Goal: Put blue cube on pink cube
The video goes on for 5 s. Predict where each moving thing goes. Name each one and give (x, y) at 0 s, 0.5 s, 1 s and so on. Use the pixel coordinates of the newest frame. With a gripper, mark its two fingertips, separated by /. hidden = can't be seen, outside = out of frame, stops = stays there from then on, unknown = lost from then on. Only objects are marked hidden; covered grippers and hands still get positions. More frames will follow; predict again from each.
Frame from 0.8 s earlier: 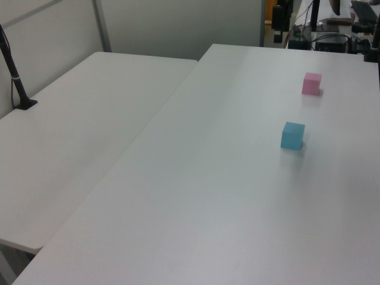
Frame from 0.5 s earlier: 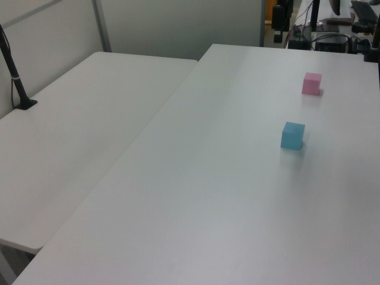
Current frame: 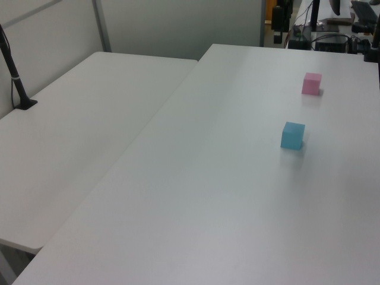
blue cube: (293, 136) (293, 136) (293, 136) (293, 136) (293, 136) (293, 136) (293, 136) (293, 136) (293, 128) (300, 80) (301, 63)
gripper: (285, 34)/(278, 44) (284, 35)/(277, 46) (279, 44)/(274, 56) (298, 47)/(293, 60) (305, 73)/(299, 87) (298, 119)/(292, 134) (299, 120)/(292, 134) (295, 132)/(289, 145) (293, 130)/(289, 140) (302, 80)/(298, 90) (300, 65)/(297, 74)

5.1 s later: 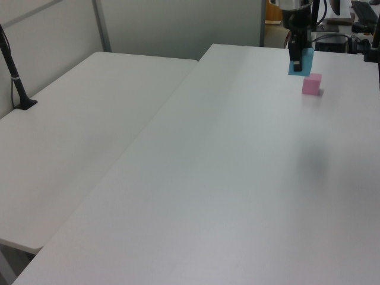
blue cube: (301, 61) (317, 46) (318, 47) (315, 55) (314, 62) (315, 64) (313, 70) stops
gripper: (302, 63)/(298, 71) (317, 48)/(314, 54) (318, 46)/(315, 53) (316, 55)/(312, 62) (315, 63)/(312, 69) (316, 63)/(313, 70) (317, 59)/(312, 70) (314, 48)/(309, 60) (289, 35)/(282, 47) (279, 34)/(268, 46) (282, 33)/(271, 45)

